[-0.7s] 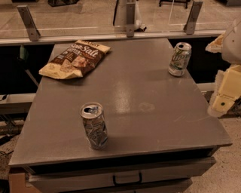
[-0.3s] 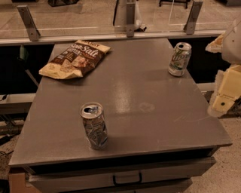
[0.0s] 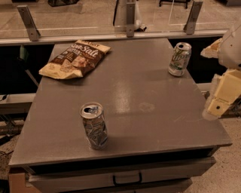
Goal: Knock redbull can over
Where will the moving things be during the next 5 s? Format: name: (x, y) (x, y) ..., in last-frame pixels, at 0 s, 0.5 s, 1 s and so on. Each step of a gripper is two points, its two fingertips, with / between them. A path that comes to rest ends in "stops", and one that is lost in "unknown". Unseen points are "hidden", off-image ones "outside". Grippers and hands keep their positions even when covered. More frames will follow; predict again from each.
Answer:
dented silver Red Bull can: (94, 126) (94, 126) (94, 126) (94, 126) (94, 126) (94, 126) (94, 126) (94, 124) (94, 118) (113, 99) (128, 86)
robot gripper with yellow fingers: (207, 116)/(202, 54) (176, 130)/(171, 67) (164, 135)/(159, 71) (161, 136)/(156, 70) (142, 139)/(138, 75) (117, 144)/(115, 83) (97, 147)/(98, 92) (85, 143)/(88, 101) (82, 128)/(88, 107) (101, 109)/(106, 90) (118, 97)/(121, 78)

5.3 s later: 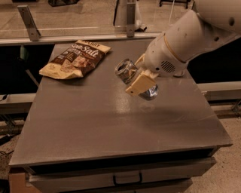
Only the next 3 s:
dented silver Red Bull can: (137, 80) (141, 83) (141, 87) (137, 92) (130, 99) stops
robot gripper with yellow fingers: (128, 91)/(130, 73) (132, 95)/(134, 76) (132, 100)/(134, 81) (128, 104)/(130, 85) (122, 115)/(126, 80) (127, 118)/(134, 74) (145, 120)/(153, 67)

